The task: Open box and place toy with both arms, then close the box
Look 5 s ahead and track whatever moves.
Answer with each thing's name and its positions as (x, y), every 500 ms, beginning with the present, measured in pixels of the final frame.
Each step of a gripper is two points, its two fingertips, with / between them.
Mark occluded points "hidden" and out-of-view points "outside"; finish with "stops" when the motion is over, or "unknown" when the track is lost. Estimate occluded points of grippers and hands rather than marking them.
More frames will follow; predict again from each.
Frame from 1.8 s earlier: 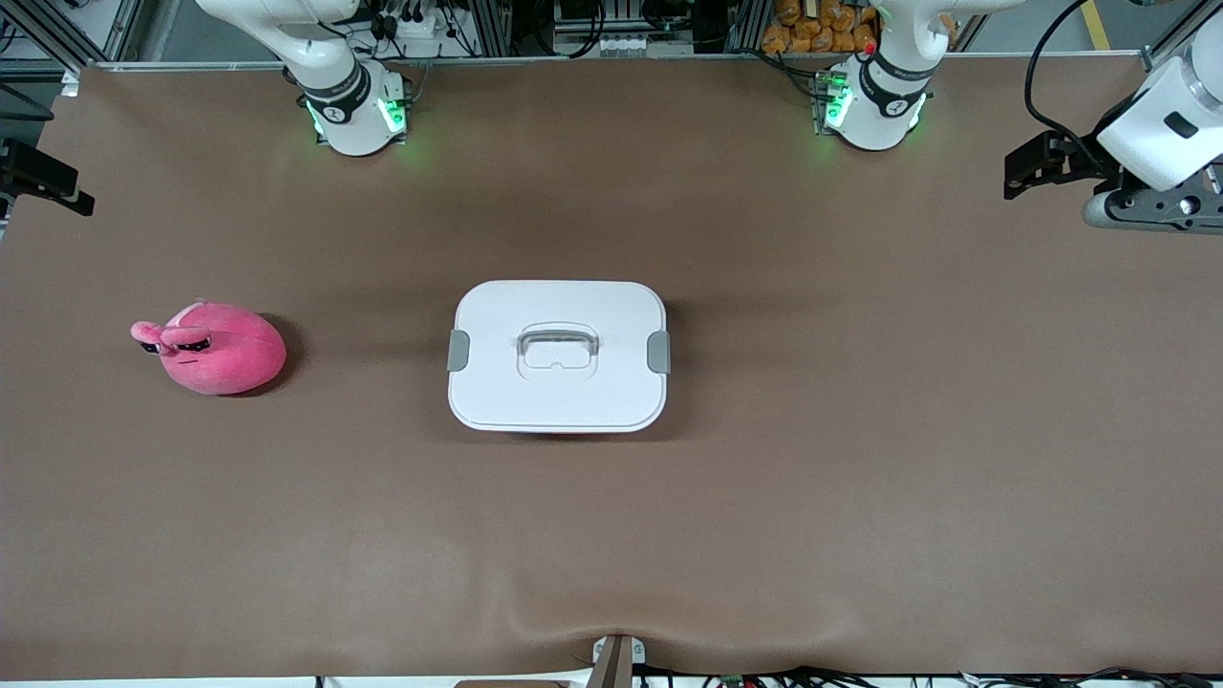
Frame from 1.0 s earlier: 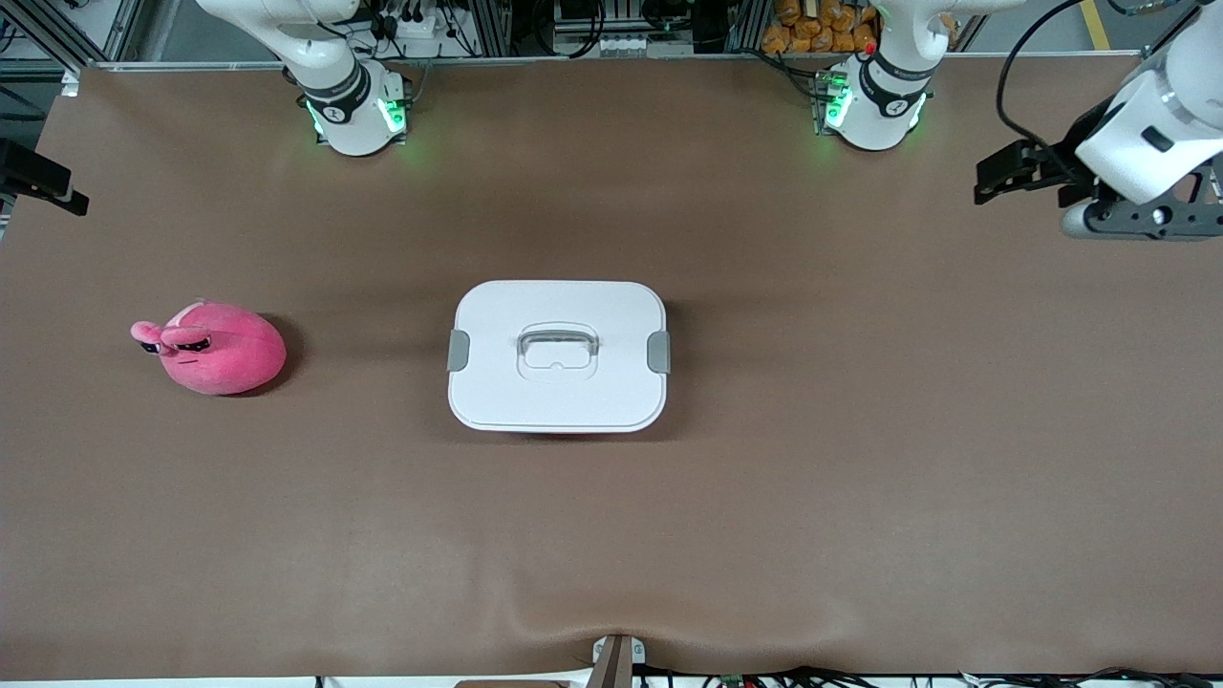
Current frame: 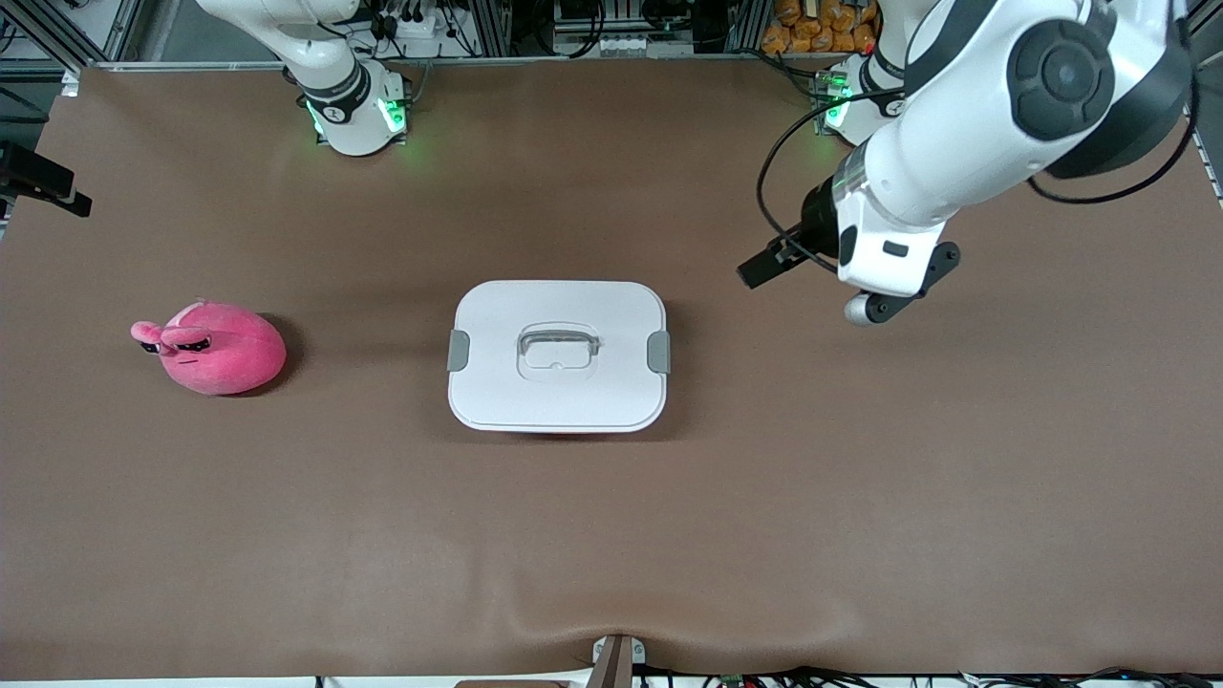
white lid with grey handle: (558, 355) (558, 355) (558, 355) (558, 355) (558, 355) (558, 355) (558, 355) (558, 355) (559, 355) (573, 354) (609, 364)
robot's left gripper: (752, 278)/(808, 241) (678, 320)/(711, 264) (594, 332)/(612, 278) (586, 335)/(588, 282) (573, 335)/(575, 294) (567, 340)/(568, 312) (563, 337)/(565, 321) (562, 329)/(562, 326) (562, 330)/(562, 327) (563, 322)/(563, 319) (604, 329)/(604, 326)

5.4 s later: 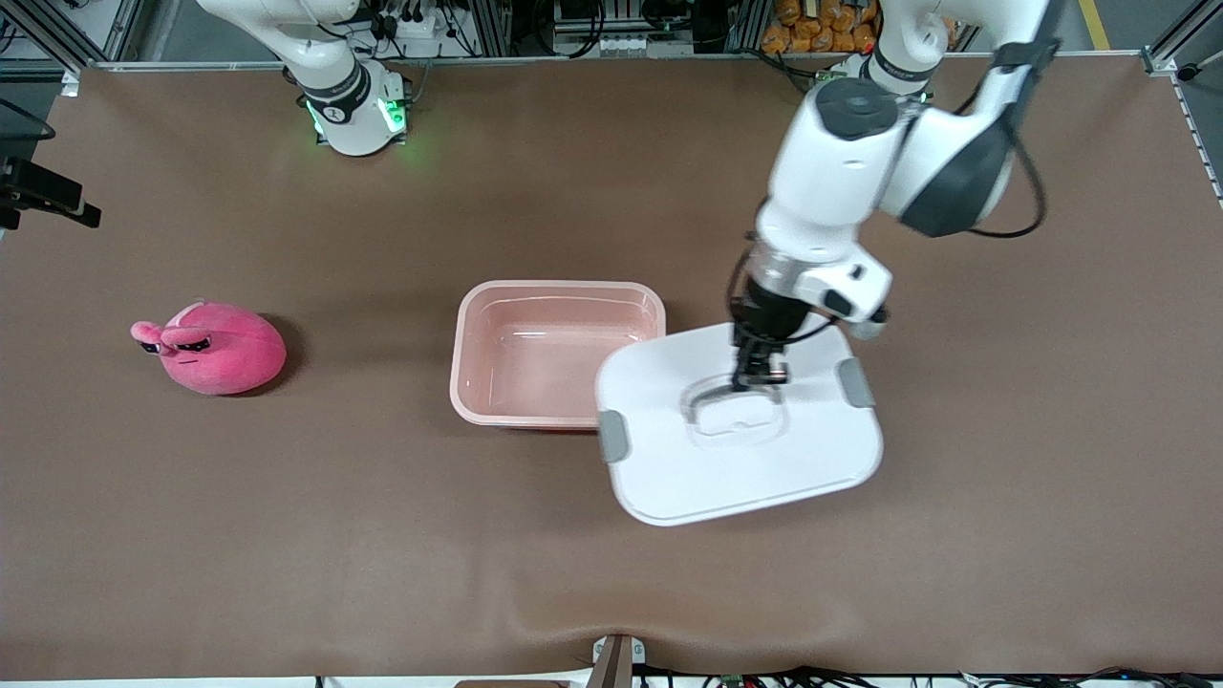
white lid with grey handle: (738, 420) (834, 408) (887, 400) (911, 395) (915, 394) (906, 390) (903, 386) (898, 378) stops
robot's left gripper: (741, 382)/(740, 378) (849, 376)/(848, 372) (904, 367)/(904, 363) (931, 371)/(930, 367) (932, 368)/(932, 364) (924, 365)/(924, 362) (922, 365)/(922, 361) (917, 356)/(917, 352) stops
robot's right gripper: (21, 221)/(96, 219) (32, 229)/(106, 227) (54, 252)/(124, 250) (72, 267)/(138, 252) (84, 283)/(143, 250) (99, 304)/(146, 260) (117, 328)/(152, 274) (141, 354)/(161, 296) (164, 364)/(177, 308) (177, 356)/(184, 314) (191, 349)/(196, 322)

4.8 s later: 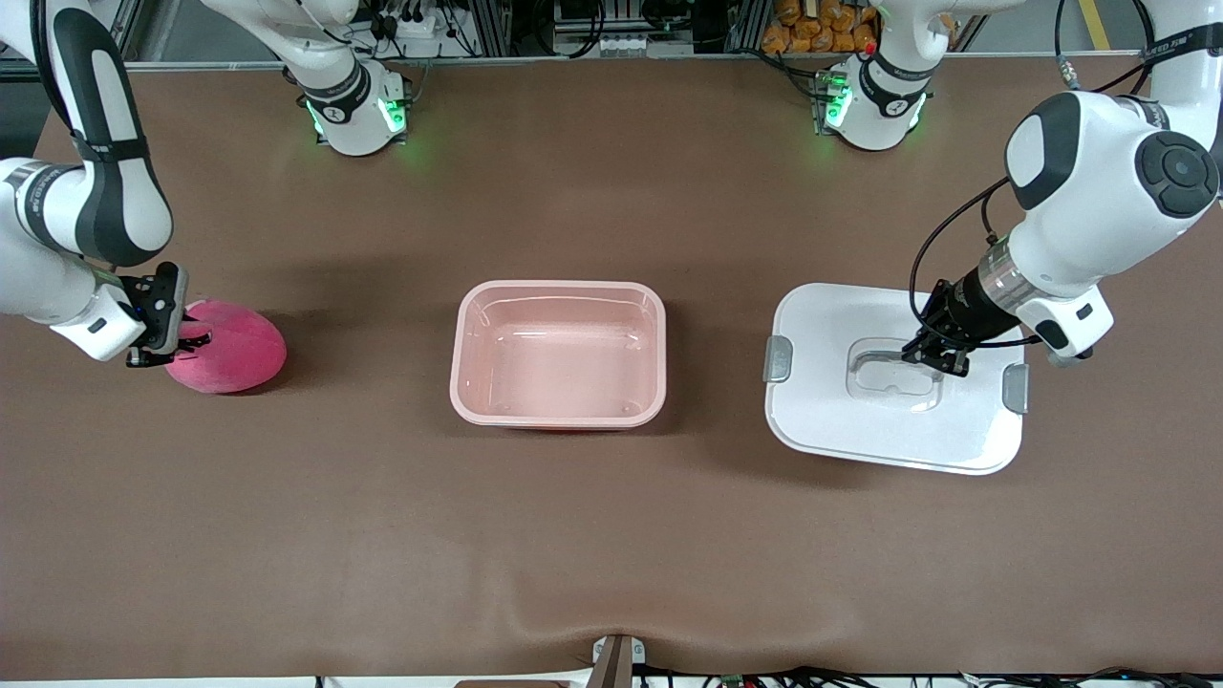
pink plush toy: (214, 348) (216, 348) (221, 344) (222, 327) (269, 313) (319, 298) (372, 297) (428, 309) (482, 322) (503, 339) (507, 346)
robot's right gripper: (185, 349)/(189, 323) (196, 341)/(197, 332) (193, 330)/(194, 323) (192, 315)/(194, 308) (232, 295)/(236, 288) (285, 283)/(292, 278) (367, 263)/(375, 261) (423, 278)/(431, 277) (467, 308)/(475, 308) (486, 328)/(494, 328) (490, 338)/(498, 339)

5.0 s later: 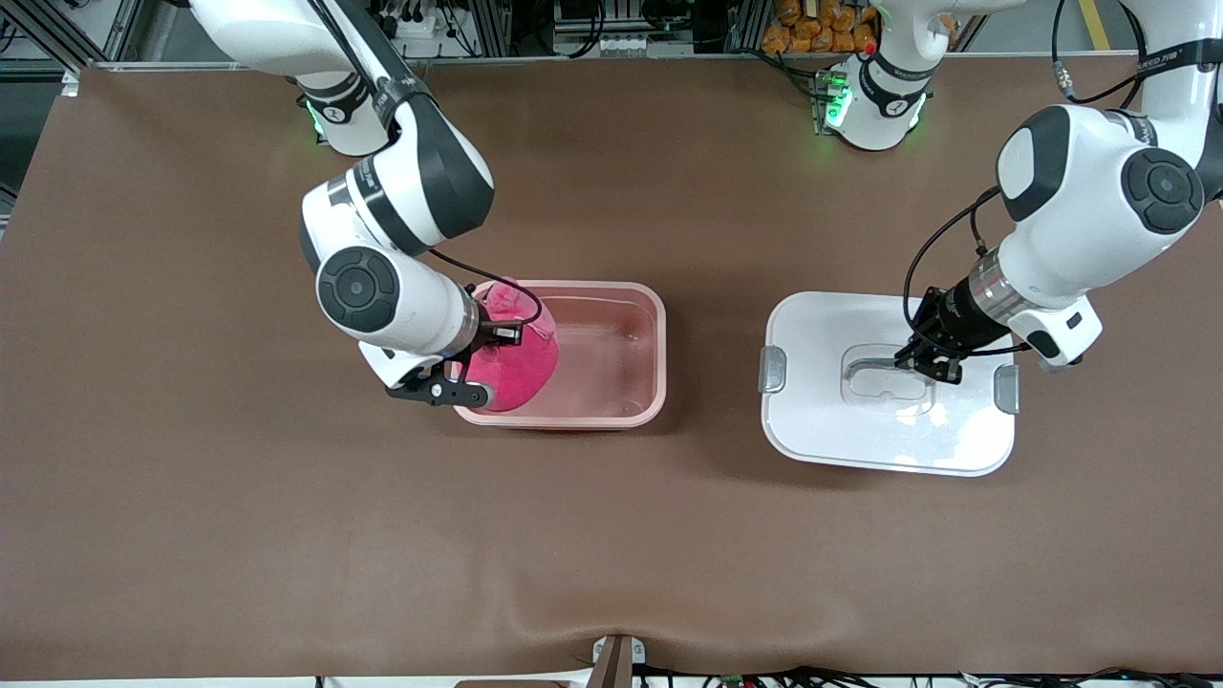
white lid with grey handle: (889, 382) (887, 382) (885, 382) (883, 382) (873, 384) (852, 392) (827, 401) (811, 407) (794, 410) (759, 399) (707, 379)
pink plush toy: (506, 346) (511, 354) (519, 360) (534, 364) (559, 364) (569, 362) (567, 361) stops
robot's left gripper: (907, 362)/(906, 358) (905, 362)/(905, 358) (904, 362)/(904, 359) (902, 363)/(902, 359) (889, 363)/(889, 359) (872, 370)/(872, 366) (847, 381)/(846, 378) (826, 383)/(825, 380) (813, 385)/(812, 381) (775, 376)/(774, 372) (722, 351)/(722, 347)
robot's right gripper: (490, 338)/(498, 339) (495, 349)/(503, 350) (504, 356)/(511, 357) (531, 364)/(538, 366) (572, 377)/(578, 379) (600, 377)/(607, 379) (587, 371)/(622, 381) (575, 364)/(626, 379) (546, 359)/(600, 376) (453, 349)/(512, 374) (345, 334)/(409, 361)

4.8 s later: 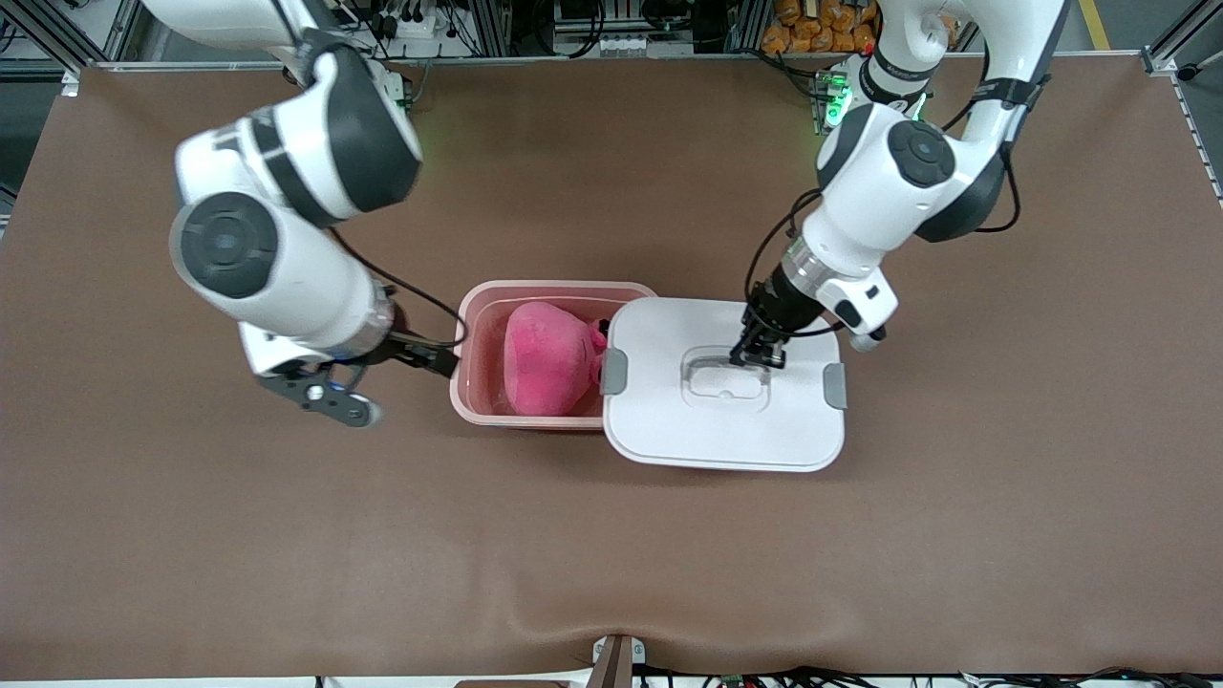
white lid with grey handle: (722, 384) (673, 369) (619, 373) (579, 358) (564, 354) stops
robot's left gripper: (739, 360)/(738, 356) (680, 343)/(681, 339) (627, 345)/(627, 341) (585, 331)/(585, 327) (572, 324)/(573, 321) (563, 332)/(563, 329) stops
robot's right gripper: (383, 341)/(445, 367) (257, 301)/(324, 328) (149, 273)/(219, 298) (54, 231)/(128, 251) (16, 229)/(91, 242) (19, 231)/(94, 243) (40, 201)/(117, 211) stops

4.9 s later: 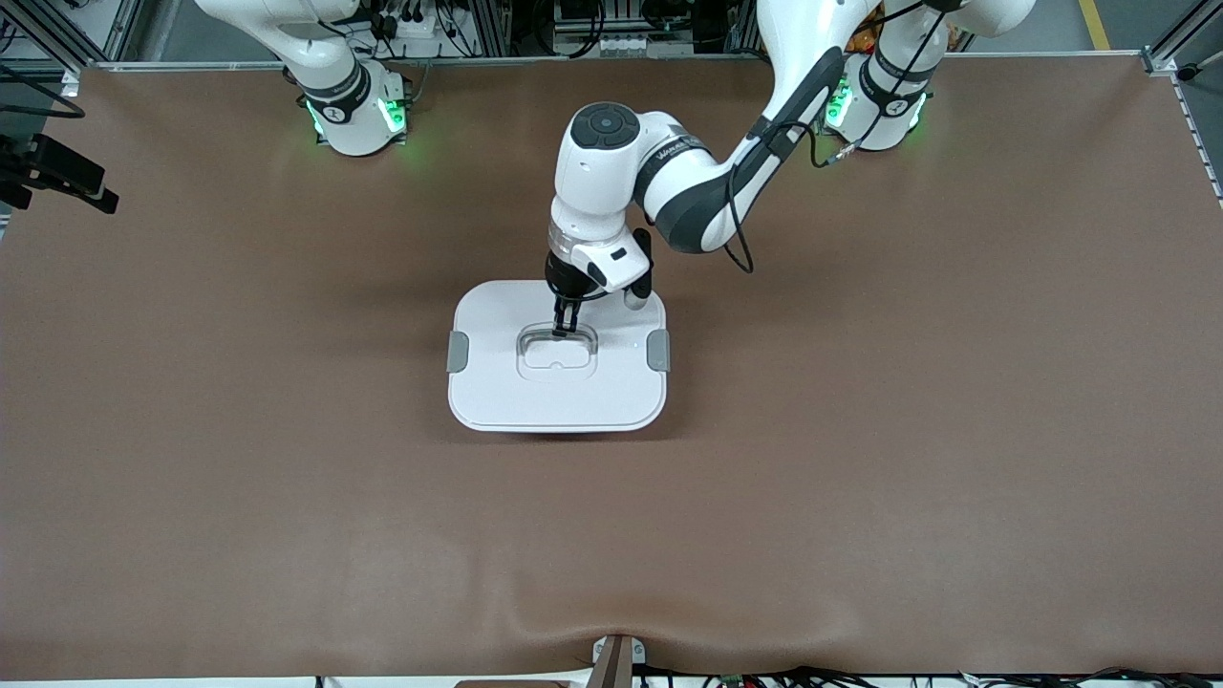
robot's left gripper: (561, 329)/(561, 325) (559, 338)/(561, 313) (577, 353)/(577, 304) (714, 411)/(700, 351) (871, 391)/(869, 325) (941, 343)/(957, 283) (948, 283)/(989, 242) (961, 264)/(1017, 237) (979, 238)/(1058, 231) (986, 219)/(1072, 225) (981, 220)/(1066, 224)

